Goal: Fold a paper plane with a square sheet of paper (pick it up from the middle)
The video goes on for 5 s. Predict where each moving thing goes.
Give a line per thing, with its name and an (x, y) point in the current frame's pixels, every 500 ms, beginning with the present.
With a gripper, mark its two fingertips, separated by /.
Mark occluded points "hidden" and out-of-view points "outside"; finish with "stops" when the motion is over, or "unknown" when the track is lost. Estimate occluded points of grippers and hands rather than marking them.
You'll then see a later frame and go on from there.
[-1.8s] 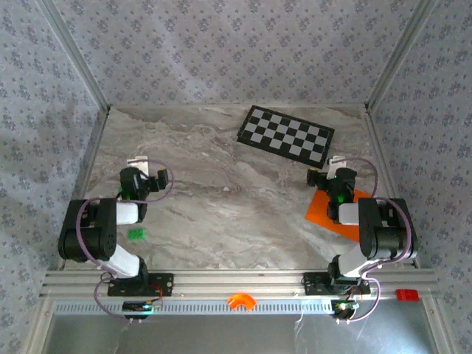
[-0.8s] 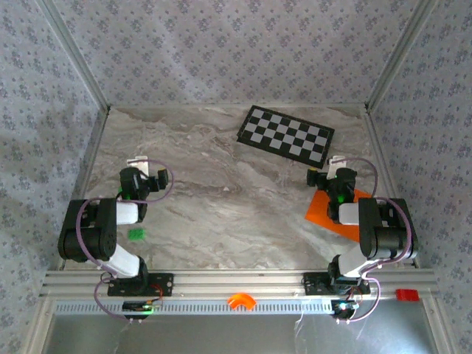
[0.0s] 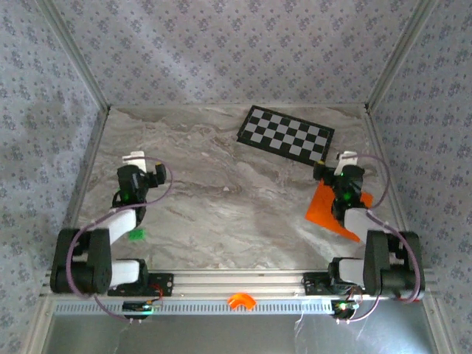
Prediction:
orange square paper sheet: (340, 207) (340, 207) (340, 207) (339, 206) (313, 202) (282, 202) (263, 204) (253, 206) (232, 212) stops
robot's left gripper: (131, 167)/(157, 163) (111, 165)/(137, 152) (129, 179)/(153, 167) (142, 178)/(163, 167) (148, 180)/(169, 168) (151, 186)/(171, 174) (164, 191)/(182, 179) (183, 197)/(200, 186) (188, 205)/(210, 196) (215, 199)/(241, 197) (217, 203)/(243, 203)
robot's right gripper: (321, 163)/(347, 166) (316, 159)/(334, 171) (273, 179)/(289, 186) (314, 194)/(329, 207) (294, 195)/(310, 204) (240, 203)/(258, 210) (275, 191)/(289, 201) (260, 201)/(273, 209) (242, 202)/(255, 212) (287, 191)/(303, 207) (288, 203)/(305, 217)

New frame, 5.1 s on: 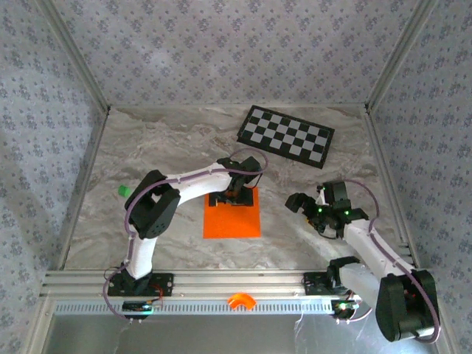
orange square paper sheet: (232, 212) (233, 211) (234, 210) (234, 210) (234, 210) (234, 210) (234, 210) (235, 209) (240, 209) (249, 206) (252, 207)
robot's left gripper: (217, 203)/(242, 203) (218, 205)/(243, 203) (218, 205)/(243, 203) (217, 207)/(242, 204) (219, 203)/(245, 202) (220, 207)/(246, 207) (220, 208)/(245, 208) (222, 208)/(245, 208) (232, 207)/(242, 207) (241, 202)/(248, 201) (254, 195)/(260, 192)
robot's right gripper: (288, 204)/(305, 219) (289, 208)/(308, 223) (290, 205)/(309, 220) (284, 206)/(303, 219) (283, 212)/(302, 225) (282, 213)/(302, 226) (282, 214)/(302, 226) (283, 214)/(303, 227) (287, 208)/(307, 221) (294, 206)/(314, 221) (295, 203)/(313, 219)

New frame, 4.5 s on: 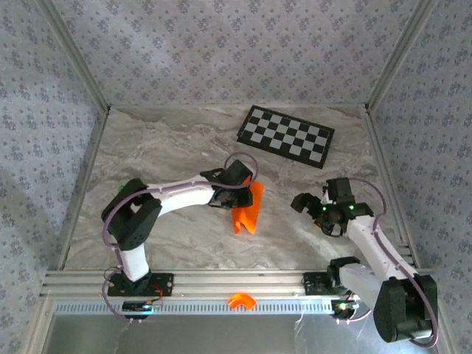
robot's left gripper: (240, 202)/(248, 201) (254, 195)/(260, 192) (251, 205)/(257, 202) (249, 208)/(255, 204) (248, 208)/(256, 204) (238, 207)/(252, 203) (229, 205)/(242, 203) (230, 207)/(242, 206) stops
robot's right gripper: (294, 206)/(314, 221) (295, 203)/(313, 219) (288, 197)/(305, 212) (275, 202)/(291, 214) (275, 204)/(291, 215) (273, 205)/(289, 216) (266, 205)/(282, 215) (264, 207)/(280, 216) (266, 207)/(283, 216) (276, 202)/(293, 213) (276, 204)/(294, 215)

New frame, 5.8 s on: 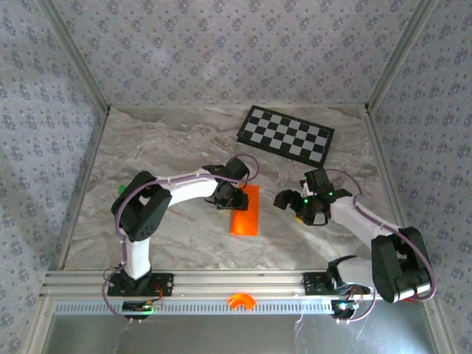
robot's left gripper: (229, 207)/(242, 207) (229, 207)/(242, 208) (229, 207)/(242, 208) (229, 207)/(242, 207) (229, 207)/(242, 208) (229, 207)/(242, 208) (229, 207)/(242, 208) (230, 207)/(244, 207) (235, 197)/(237, 196) (247, 201)/(247, 201) (250, 200)/(251, 199)
robot's right gripper: (276, 205)/(294, 216) (274, 206)/(291, 216) (268, 209)/(281, 216) (268, 209)/(273, 211) (260, 204)/(261, 204) (253, 201)/(254, 202) (253, 204)/(253, 204) (255, 205)/(255, 205) (257, 209)/(257, 209) stops

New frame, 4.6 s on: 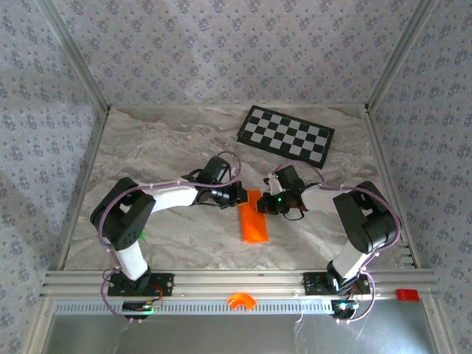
robot's left gripper: (248, 200)/(248, 200) (250, 201)/(250, 201) (247, 205)/(247, 205) (242, 211)/(242, 211) (244, 202)/(244, 201) (241, 203)/(241, 203) (246, 193)/(246, 192) (241, 196)/(241, 196) (231, 190)/(231, 189) (248, 195)/(248, 195) (243, 217)/(243, 217)

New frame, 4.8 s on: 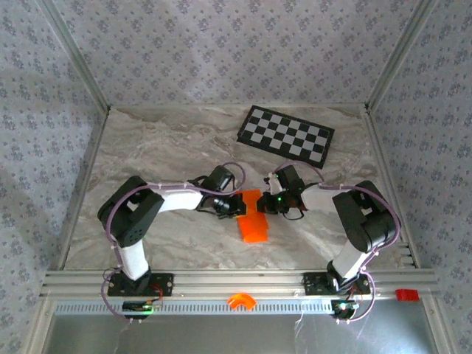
robot's left gripper: (246, 214)/(246, 214) (240, 219)/(240, 219) (247, 217)/(248, 217) (239, 226)/(239, 226) (243, 220)/(244, 220) (241, 232)/(242, 232) (242, 226)/(243, 226) (243, 236)/(244, 236) (235, 241)/(236, 241) (246, 235)/(247, 235) (238, 247)/(239, 247)

